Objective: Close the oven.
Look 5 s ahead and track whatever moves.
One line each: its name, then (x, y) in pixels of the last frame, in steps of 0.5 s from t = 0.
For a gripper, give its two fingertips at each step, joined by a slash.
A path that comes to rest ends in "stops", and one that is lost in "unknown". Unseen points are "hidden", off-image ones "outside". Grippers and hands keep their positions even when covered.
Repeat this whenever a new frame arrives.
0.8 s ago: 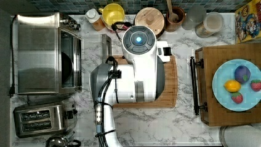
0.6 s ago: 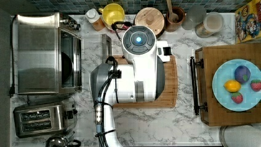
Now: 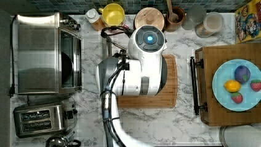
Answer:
gripper: (137, 59)/(133, 58) (132, 56)/(128, 55) (138, 57)/(135, 56) (136, 60)/(134, 59) (125, 60)/(123, 60) (118, 63)/(116, 62) (119, 64)/(117, 64) (116, 61)/(114, 61) (113, 63)/(111, 63) stops

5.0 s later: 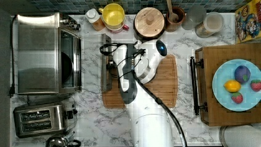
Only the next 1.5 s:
glass oven door with metal handle: (96, 63) (94, 62) (91, 62) (83, 61)
gripper: (113, 63)/(111, 63) (110, 61)/(108, 61) (108, 59)/(105, 60) (98, 57)/(94, 58)

